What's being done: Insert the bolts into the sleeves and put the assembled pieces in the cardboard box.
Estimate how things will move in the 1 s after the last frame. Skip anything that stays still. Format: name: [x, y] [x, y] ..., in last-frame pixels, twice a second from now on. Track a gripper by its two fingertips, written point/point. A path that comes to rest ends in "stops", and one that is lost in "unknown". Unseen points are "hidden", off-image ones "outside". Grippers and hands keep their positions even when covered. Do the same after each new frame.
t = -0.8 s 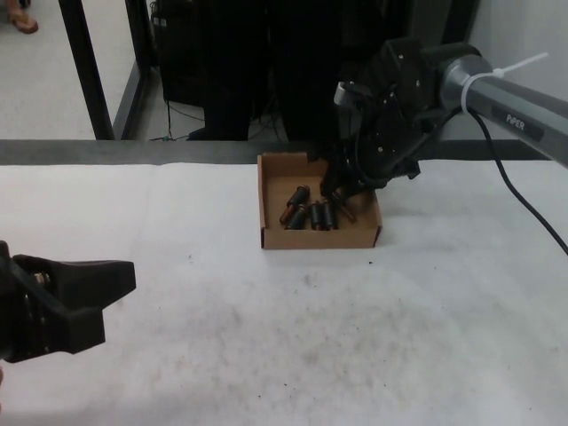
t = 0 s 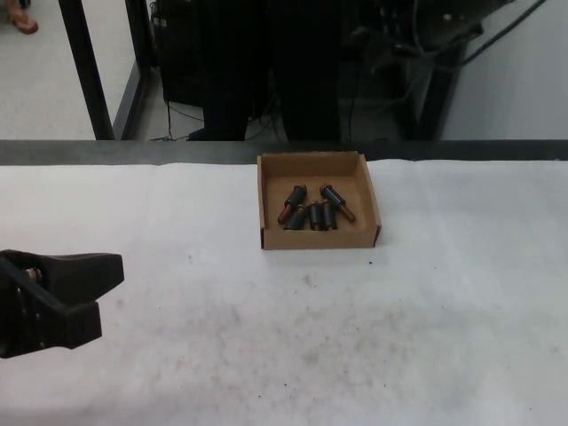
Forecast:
robot's left gripper: [110, 269]/[111, 269] [110, 270]/[111, 270] [87, 257]/[88, 258]
robot's right gripper: [374, 63]/[374, 63] [445, 99]/[445, 99] [562, 131]/[562, 131]

